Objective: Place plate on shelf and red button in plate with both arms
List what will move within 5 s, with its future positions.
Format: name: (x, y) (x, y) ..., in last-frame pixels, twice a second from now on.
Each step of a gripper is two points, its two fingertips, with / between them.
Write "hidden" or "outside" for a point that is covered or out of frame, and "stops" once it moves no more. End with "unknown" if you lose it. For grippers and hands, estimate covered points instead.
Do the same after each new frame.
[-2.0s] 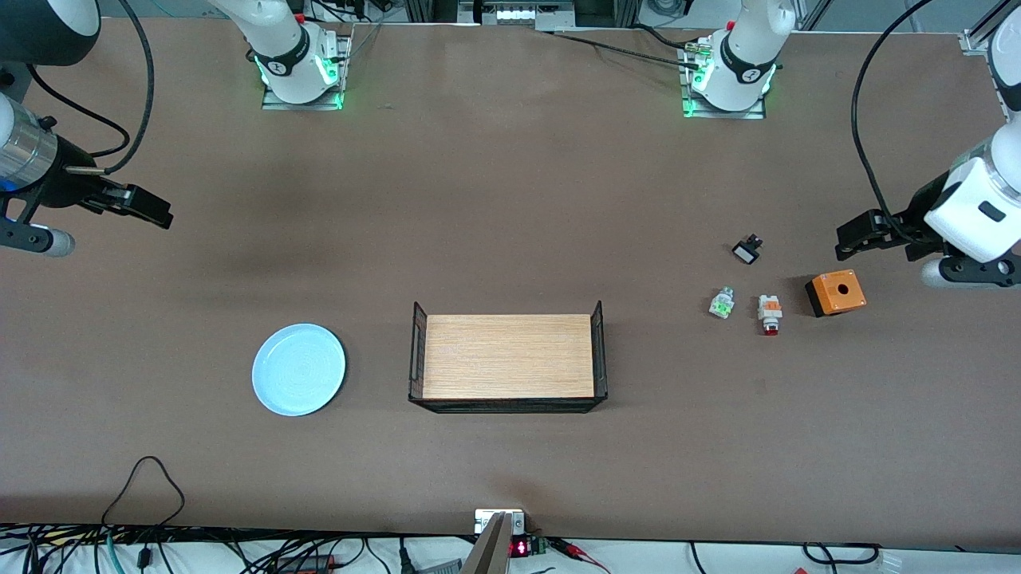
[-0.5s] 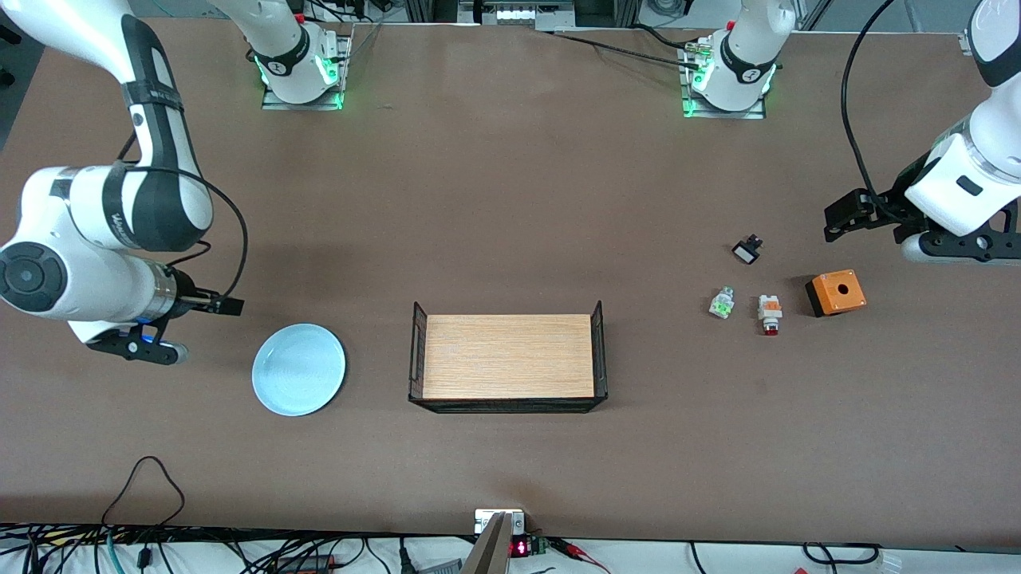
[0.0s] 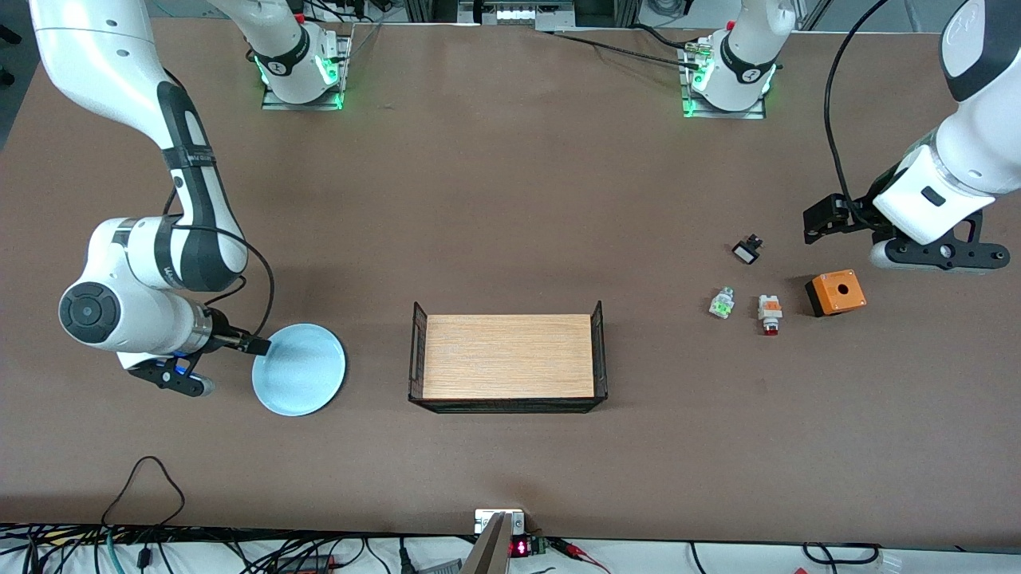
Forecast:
light blue plate: (298, 370) (298, 370) (298, 370) (298, 370) (298, 370) (298, 370) (301, 363) (289, 347) (275, 327) (280, 308) (284, 289)
robot's left gripper: (808, 238)/(872, 242) (812, 239)/(875, 242) (814, 236)/(877, 239) (814, 236)/(877, 238) (814, 236)/(876, 239) (805, 263)/(865, 265) (788, 275)/(844, 277) (781, 281)/(834, 283) (768, 294)/(816, 296) (762, 311)/(807, 314) (756, 314)/(798, 318)
robot's right gripper: (221, 328)/(263, 344) (236, 333)/(274, 351) (242, 336)/(278, 356) (247, 340)/(281, 359) (258, 343)/(276, 353) (263, 340)/(273, 345) (265, 339)/(267, 340) (251, 326)/(252, 327) (217, 305)/(219, 305) (190, 284)/(192, 285) (196, 265)/(198, 265)

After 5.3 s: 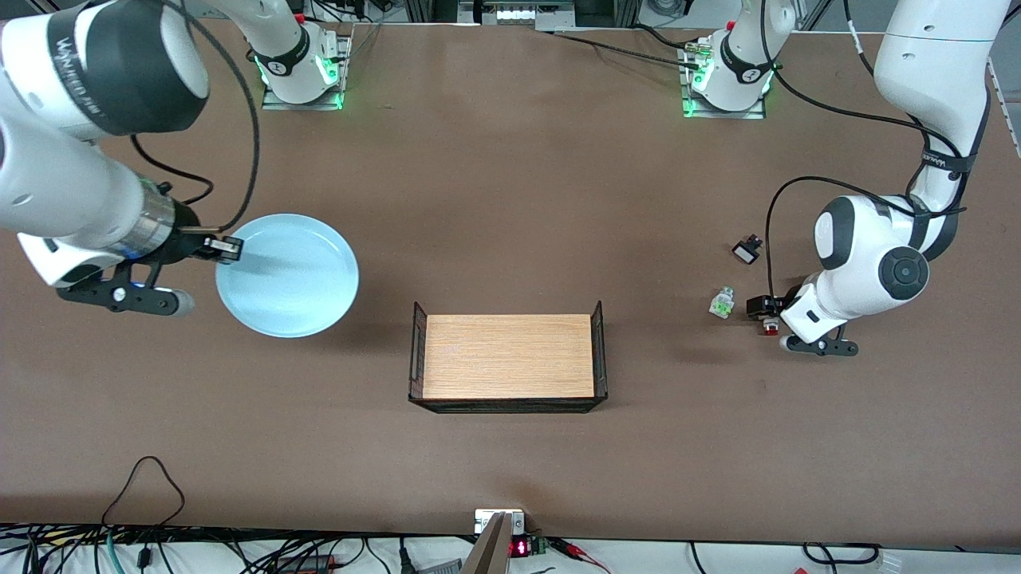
light blue plate: (287, 276) (357, 293) (426, 311) (479, 324) (501, 328) (511, 333) (517, 339) (522, 345) (530, 342) stops
red push button: (769, 314) (769, 314) (769, 314) (769, 314) (769, 314) (781, 315) (795, 317) (810, 319) (822, 311) (811, 295) (753, 268)
robot's left gripper: (753, 313)/(795, 317) (753, 312)/(794, 315) (753, 311)/(793, 314) (753, 310)/(790, 313) (755, 310)/(780, 312) (759, 311)/(776, 312) (770, 314)/(789, 316) (798, 312)/(818, 314) (809, 306)/(831, 308) (807, 290)/(829, 292) (746, 264)/(770, 263)
robot's right gripper: (227, 256)/(228, 257) (319, 256)/(321, 257) (379, 273)/(380, 274) (428, 285)/(430, 286) (455, 293)/(457, 293) (473, 301)/(475, 301) (479, 315)/(480, 316) (476, 318)/(477, 319) (484, 317)/(486, 317) (474, 316)/(491, 325) (460, 311)/(505, 329)

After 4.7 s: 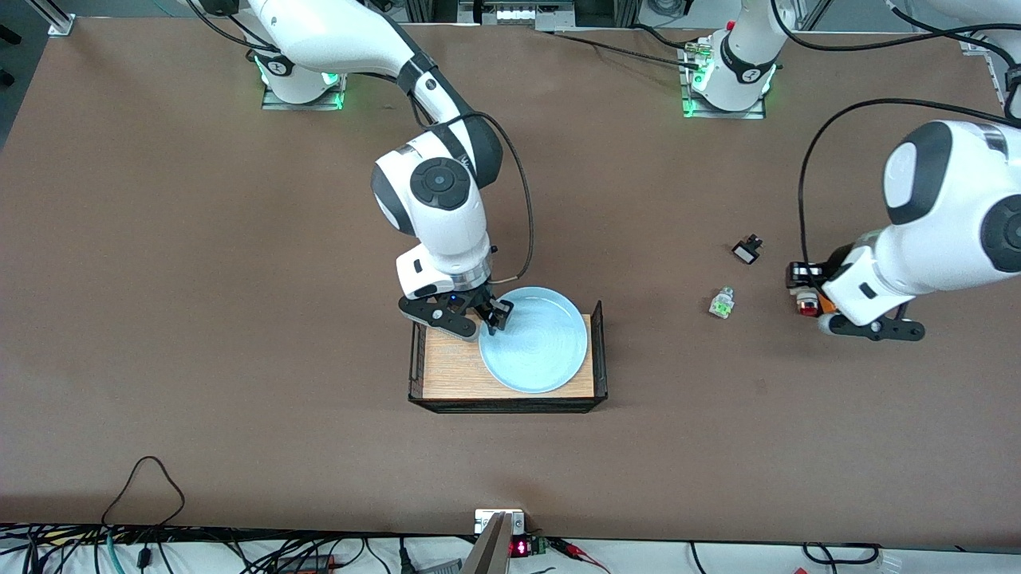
red push button: (804, 290) (731, 258) (664, 245) (595, 263) (559, 296) (543, 311) (552, 325) stops
robot's left gripper: (793, 283)/(816, 285) (725, 257)/(749, 254) (665, 242)/(687, 233) (594, 262)/(614, 250) (554, 297)/(572, 284) (535, 313)/(552, 299) (544, 326)/(560, 312) (543, 329)/(559, 316) (536, 338)/(570, 311) (542, 331)/(581, 302) (547, 324)/(587, 294)
robot's right gripper: (463, 318)/(491, 330) (461, 306)/(505, 325) (389, 272)/(437, 297) (223, 265)/(284, 275) (138, 280)/(203, 271) (121, 256)/(182, 251) (87, 259)/(150, 257) (83, 254)/(145, 252) (82, 263)/(142, 263) stops

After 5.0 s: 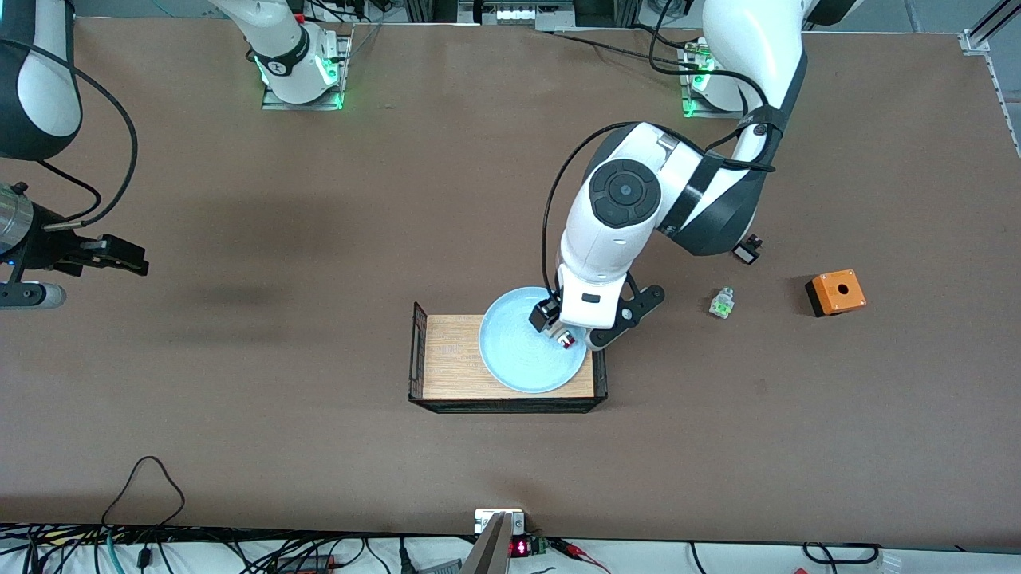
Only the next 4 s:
robot's left gripper: (547, 324)/(587, 294) (551, 318)/(593, 289) (634, 307)/(684, 283) (765, 337)/(821, 318) (829, 336)/(892, 332) (855, 275)/(919, 291) (840, 229)/(903, 242) (822, 228)/(883, 234) (812, 214)/(873, 220)
robot's right gripper: (82, 270)/(143, 270) (83, 273)/(143, 273) (85, 275)/(145, 275) (85, 276)/(144, 276) (84, 277)/(144, 277) (75, 279)/(136, 279) (61, 282)/(125, 282) (58, 283)/(123, 283) (73, 262)/(136, 261)

